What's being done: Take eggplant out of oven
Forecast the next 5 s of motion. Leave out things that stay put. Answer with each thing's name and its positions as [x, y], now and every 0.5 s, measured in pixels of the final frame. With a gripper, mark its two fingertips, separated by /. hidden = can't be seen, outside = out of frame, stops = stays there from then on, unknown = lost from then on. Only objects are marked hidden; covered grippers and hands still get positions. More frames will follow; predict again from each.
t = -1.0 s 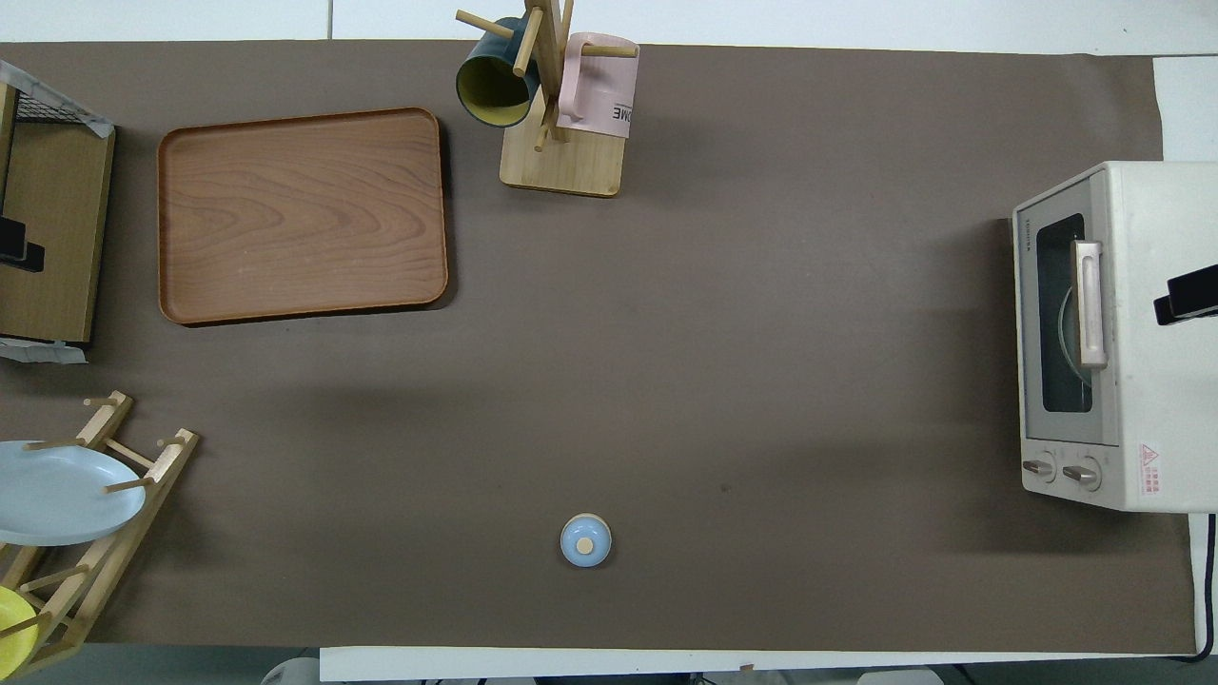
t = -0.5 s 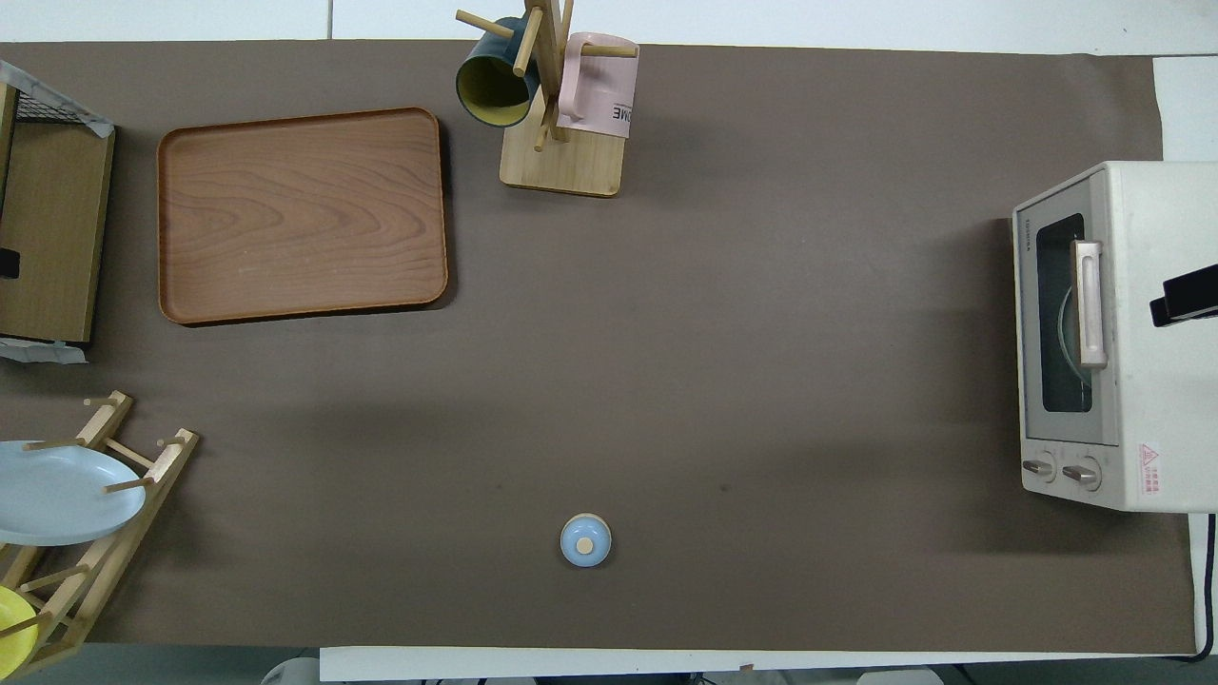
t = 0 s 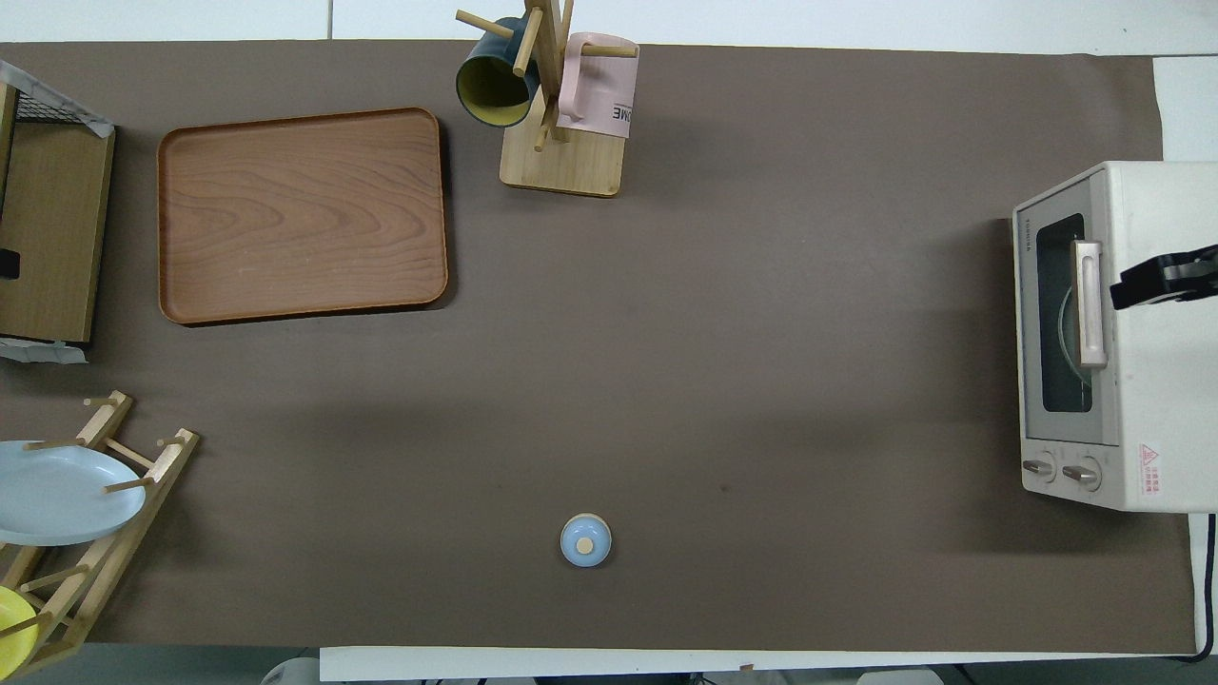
toaster oven door: [1064, 314] [1064, 314] [1064, 314] [1058, 314] [1013, 314] [977, 320] [959, 323] stops
right gripper: [1111, 287]/[1115, 308] [1092, 267]/[1100, 293] [1083, 278]/[1094, 299] [1070, 291]/[1087, 297] [983, 299]/[1002, 301] [929, 300]/[948, 303] [891, 293]/[910, 299] [922, 280]/[935, 293] [976, 281]/[984, 298] [1008, 293]/[1016, 307] [1018, 302]/[1026, 313]

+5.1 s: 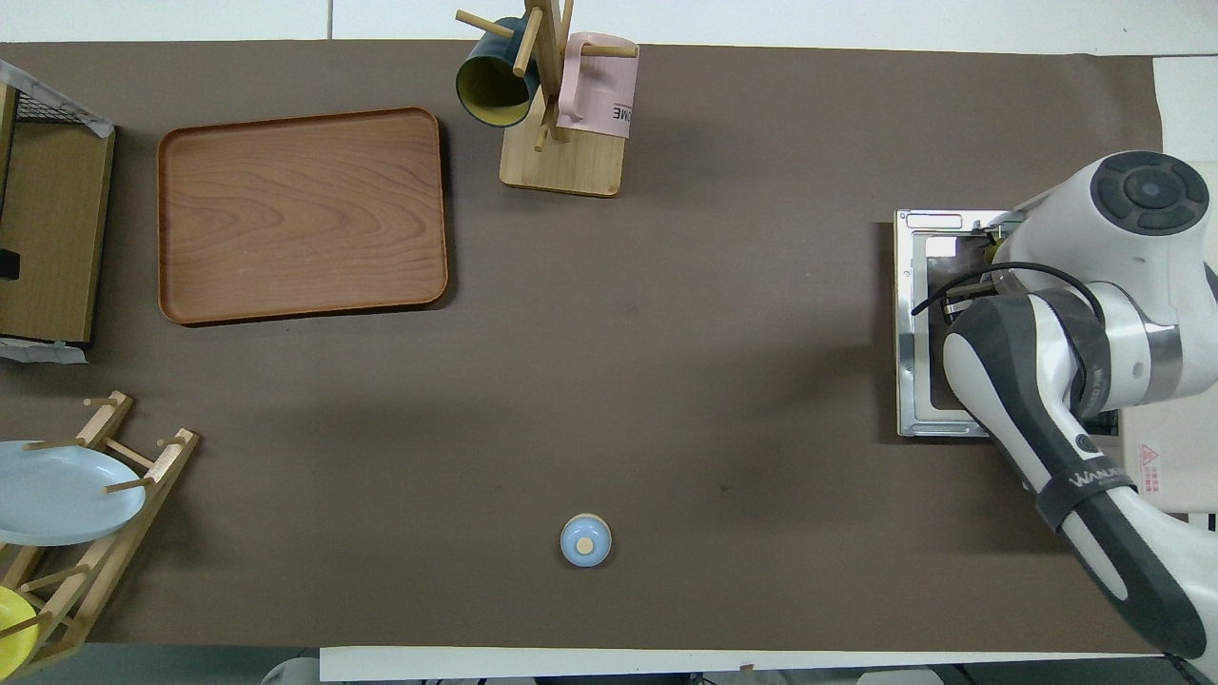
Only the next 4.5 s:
pale green plate: hidden hidden [812, 296] [617, 329] [580, 340] [565, 339] stops
dark purple eggplant: hidden hidden [830, 241] [636, 279] hidden hidden [518, 337] [516, 335] [495, 309] [339, 247]
left gripper: [19, 255]/[19, 276] [17, 257]/[17, 278] [21, 264]/[19, 285] [21, 297]/[21, 318] [118, 290]/[119, 313] [281, 279]/[283, 305] [500, 280]/[501, 296] [535, 325]/[501, 331] [514, 301]/[481, 307] [357, 238]/[324, 242]
right gripper: [1018, 303]/[1026, 314] [944, 295]/[953, 306] [742, 267]/[751, 274] [554, 292]/[563, 299] [519, 301]/[531, 310] [520, 292]/[535, 303] [754, 246]/[773, 254] [851, 279]/[870, 287] [880, 297]/[899, 303] [885, 296]/[904, 302]

